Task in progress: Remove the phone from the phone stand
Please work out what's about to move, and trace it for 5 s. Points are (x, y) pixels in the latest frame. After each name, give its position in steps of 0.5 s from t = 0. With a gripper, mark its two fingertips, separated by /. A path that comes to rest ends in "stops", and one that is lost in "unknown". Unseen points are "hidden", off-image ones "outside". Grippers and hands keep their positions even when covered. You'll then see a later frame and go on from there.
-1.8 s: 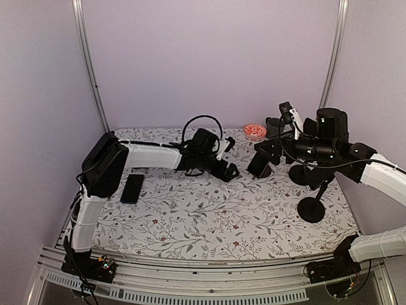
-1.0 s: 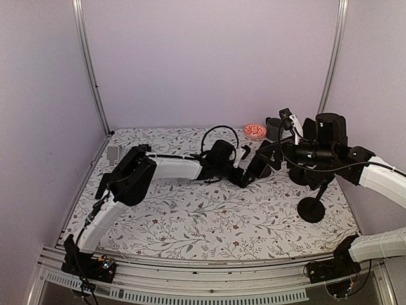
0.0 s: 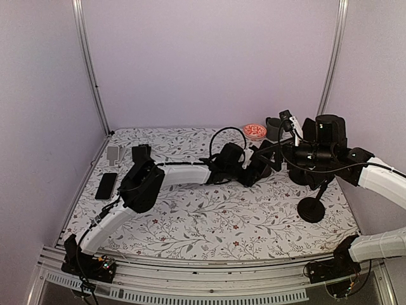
black phone: (259, 159) (247, 165) (226, 170) (199, 162) (183, 154) (177, 151) (175, 151) stops
small grey phone stand with round base: (260, 166) (248, 172) (227, 177) (200, 168) (184, 160) (178, 157) (176, 156) stops
robot's left gripper: (248, 171)/(260, 178) (235, 177)/(248, 184) (212, 183)/(225, 189) (187, 175)/(202, 177) (171, 168)/(186, 167) (167, 166)/(182, 165) (161, 166)/(181, 166) (167, 142)/(188, 141) (165, 141)/(186, 140) (166, 142)/(187, 141) (163, 135)/(182, 135)

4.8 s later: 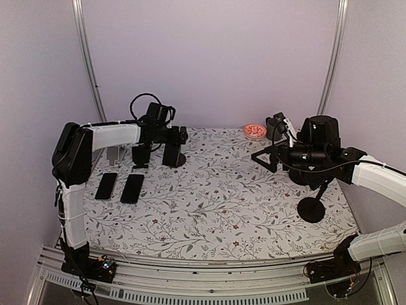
black phone: (173, 151) (173, 151) (173, 151) (173, 151) (173, 151) (174, 143) (173, 138) (171, 165) (169, 187) stops
robot's left gripper: (166, 136)/(186, 137) (162, 133)/(180, 134) (166, 136)/(184, 138) (170, 139)/(186, 141) (171, 139)/(185, 141) (171, 138)/(186, 139) (168, 120)/(184, 120) (168, 156)/(185, 156) (162, 175)/(180, 174) (164, 178)/(181, 178) (163, 180)/(182, 180)

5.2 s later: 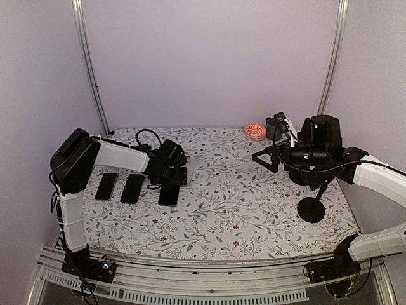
black phone in clear case: (305, 139) (305, 139) (305, 139) (305, 139) (305, 139) (305, 138) (303, 137) (289, 130) (264, 132) (245, 151) (235, 160)
tall black clamp phone stand: (303, 161) (303, 161) (303, 161) (303, 161) (303, 161) (302, 161) (301, 161) (286, 154) (259, 159) (243, 177) (235, 184)
robot's left gripper: (162, 180)/(184, 180) (162, 171)/(185, 170) (175, 139)/(196, 138) (185, 118)/(204, 112) (187, 115)/(204, 108) (184, 133)/(201, 128) (181, 134)/(199, 130) (174, 138)/(194, 136) (156, 135)/(176, 134) (159, 146)/(180, 147) (178, 158)/(200, 164)
robot's right gripper: (253, 157)/(265, 151) (258, 146)/(273, 141) (290, 123)/(307, 125) (311, 123)/(329, 129) (309, 127)/(324, 133) (310, 126)/(317, 128) (310, 125)/(312, 126) (296, 117)/(298, 117) (268, 117)/(270, 117) (247, 138)/(249, 138) (236, 147)/(239, 146)

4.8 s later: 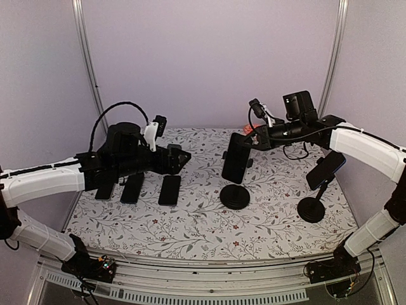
black phone in clear case: (237, 158) (232, 163) (230, 166) stops
robot's left gripper: (169, 152)/(191, 157) (179, 158)/(201, 165) (179, 159)/(202, 166) (183, 164)/(206, 170) (183, 163)/(206, 170) (196, 171)/(217, 180) (210, 176)/(230, 185) (223, 170)/(244, 179) (221, 171)/(239, 178) (220, 172)/(238, 178) (218, 172)/(235, 177)
robot's right gripper: (240, 143)/(242, 143) (233, 144)/(239, 143) (242, 154)/(252, 151) (239, 170)/(247, 167) (239, 172)/(244, 171) stops

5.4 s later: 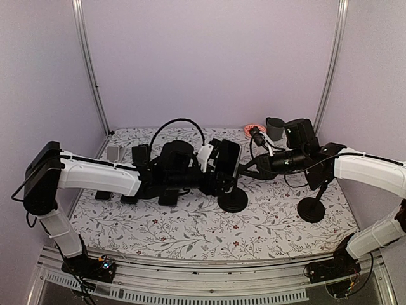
black phone in clear case: (227, 165) (231, 168) (212, 159) (187, 151) (178, 152) (172, 154) (170, 156) (172, 157) (181, 159) (194, 162) (209, 175)
tall black clamp phone stand: (232, 187) (232, 187) (233, 184) (228, 167) (220, 149) (216, 144) (214, 144) stops
robot's left gripper: (220, 172)/(234, 180) (232, 178)/(243, 189) (213, 172)/(225, 182) (185, 159)/(199, 165) (174, 158)/(189, 162) (171, 160)/(186, 165) (170, 162)/(185, 166) (170, 163)/(185, 167) (175, 165)/(191, 168) (188, 174)/(206, 175) (199, 187)/(218, 187)
robot's right gripper: (241, 172)/(243, 171) (241, 171)/(244, 170) (241, 168)/(244, 167) (231, 146)/(235, 145) (221, 126)/(225, 126) (216, 124)/(220, 123) (214, 126)/(218, 126) (211, 126)/(217, 125) (209, 114)/(222, 113) (223, 110)/(238, 108) (244, 123)/(259, 119)

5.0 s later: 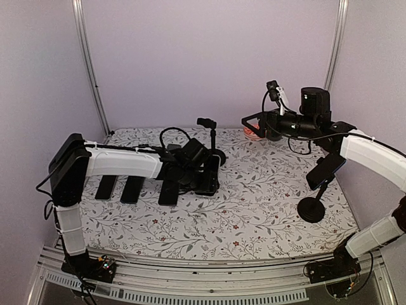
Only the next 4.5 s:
black phone in clear case: (209, 175) (209, 182) (210, 184) (210, 188) stops
robot's left gripper: (199, 187)/(218, 187) (199, 194)/(219, 194) (200, 193)/(219, 193) (202, 199)/(221, 199) (201, 200)/(220, 199) (199, 199)/(221, 199) (198, 199)/(223, 199) (199, 189)/(224, 190) (198, 175)/(224, 178) (202, 173)/(228, 176)
robot's right gripper: (243, 121)/(258, 117) (250, 135)/(265, 130) (253, 137)/(268, 132) (254, 137)/(269, 132) (254, 137)/(268, 132) (254, 137)/(268, 132) (254, 137)/(268, 132) (260, 132)/(277, 128) (295, 119)/(315, 122) (318, 149)/(337, 160)

